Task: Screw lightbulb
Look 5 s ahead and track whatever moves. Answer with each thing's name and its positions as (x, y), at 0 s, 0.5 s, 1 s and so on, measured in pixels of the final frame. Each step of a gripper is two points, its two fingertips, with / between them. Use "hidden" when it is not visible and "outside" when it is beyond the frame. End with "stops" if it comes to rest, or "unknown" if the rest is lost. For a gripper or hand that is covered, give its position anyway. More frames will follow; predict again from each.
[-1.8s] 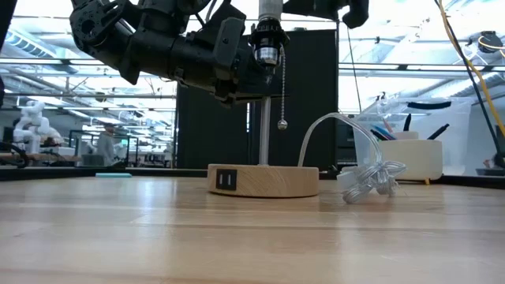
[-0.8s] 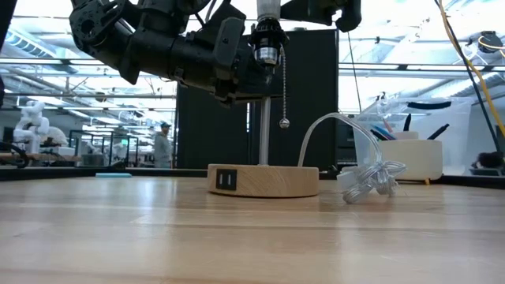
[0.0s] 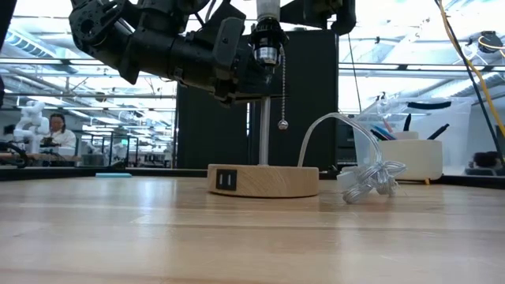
table lamp with wooden base: (264, 118) (264, 118) (264, 118) (265, 118) (265, 117) (266, 116) (265, 115) (263, 113) (262, 113) (259, 112) (256, 112)
left gripper: (287, 93)/(267, 98) (287, 93)/(267, 98) (287, 93)/(266, 98) (287, 93)/(267, 98) (289, 92)/(268, 98) (291, 89)/(269, 96) (295, 84)/(270, 93) (294, 77)/(270, 91) (294, 76)/(269, 90) (294, 71)/(269, 88) (293, 68)/(268, 87)
right gripper: (268, 13)/(279, 13) (266, 6)/(278, 4) (263, 2)/(276, 0) (261, 4)/(276, 4) (259, 5)/(278, 9) (251, 1)/(277, 7) (246, 1)/(277, 4) (251, 0)/(276, 6) (252, 0)/(272, 2) (256, 0)/(264, 2) (255, 0)/(258, 3)

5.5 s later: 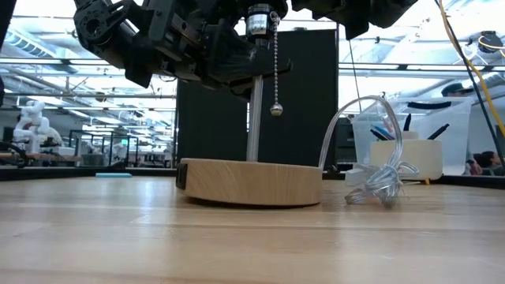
table lamp with wooden base: (254, 111) (253, 112) (251, 112) (251, 113) (252, 113) (252, 113) (252, 113) (254, 113) (262, 113) (264, 116) (264, 118)
left gripper: (292, 65)/(267, 86) (290, 66)/(265, 87) (289, 67)/(265, 88) (290, 68)/(265, 88) (291, 68)/(265, 88) (291, 69)/(266, 88) (290, 69)/(265, 88) (291, 71)/(267, 89) (295, 79)/(269, 91) (292, 88)/(268, 94) (287, 93)/(266, 97)
right gripper: (254, 0)/(252, 3) (255, 0)/(263, 4) (257, 0)/(280, 5) outside outside outside outside (357, 13)/(374, 8) (329, 0)/(342, 1) (270, 2)/(282, 3) (265, 3)/(281, 8)

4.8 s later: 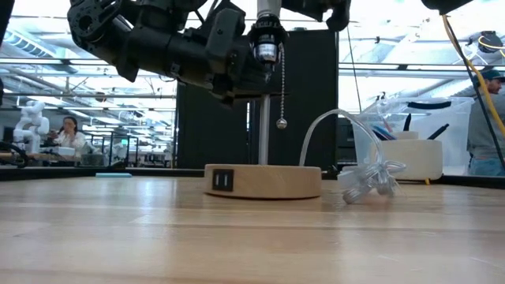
white light bulb: (269, 2) (267, 2) (266, 2) hidden hidden hidden hidden hidden hidden (301, 1) (304, 11)
left gripper: (288, 92)/(267, 96) (286, 93)/(266, 97) (290, 90)/(267, 96) (290, 85)/(267, 95) (290, 80)/(266, 93) (290, 76)/(266, 92) (291, 73)/(265, 90) (291, 72)/(265, 90) (291, 75)/(263, 93) (292, 82)/(259, 102) (276, 80)/(240, 98)
right gripper: (267, 2)/(281, 4) (261, 6)/(280, 13) (256, 4)/(279, 12) (252, 3)/(276, 11) (248, 2)/(274, 10) (247, 1)/(270, 9) (249, 0)/(262, 8) (251, 0)/(258, 6) (252, 0)/(256, 5) outside (300, 23)/(320, 28)

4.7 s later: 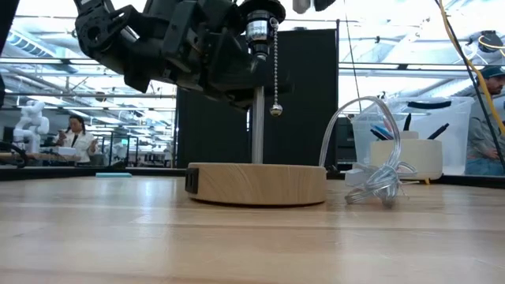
white light bulb: (301, 1) (307, 17) (312, 56) (306, 116) (305, 121) (305, 121) (308, 146) (305, 162) stops
left gripper: (292, 85)/(258, 105) (265, 77)/(228, 93) (224, 73)/(181, 75) (160, 0)/(144, 10) (121, 0)/(111, 16) (127, 14)/(103, 57) (123, 30)/(101, 72) (126, 33)/(102, 74) stops
right gripper: outside (300, 23)/(320, 28) (313, 77)/(327, 63) (312, 139)/(327, 121) (310, 143)/(325, 126) (310, 144)/(325, 126) (317, 165)/(328, 152) (318, 178)/(328, 168) (316, 178)/(327, 169) (316, 180)/(332, 169) (317, 142)/(339, 133)

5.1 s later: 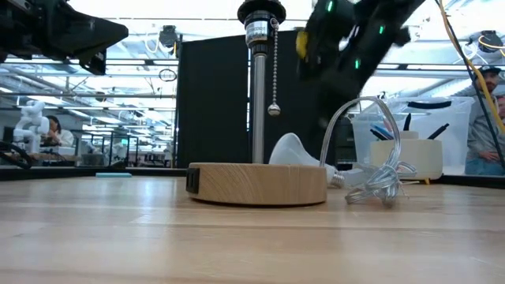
left gripper: (129, 32)/(103, 73) (128, 18)/(102, 66) (130, 12)/(102, 56) (125, 6)/(98, 44) (121, 18)/(94, 54) (117, 38)/(92, 74) (114, 37)/(99, 77) (120, 47)/(105, 84) (124, 63)/(106, 93) (124, 77)/(104, 102) (132, 83)/(105, 101)
right gripper: (317, 133)/(340, 125) (329, 16)/(369, 19) outside (410, 0)/(421, 23) (409, 19)/(423, 46) (408, 48)/(426, 80) (408, 56)/(422, 89) (406, 59)/(419, 92) stops

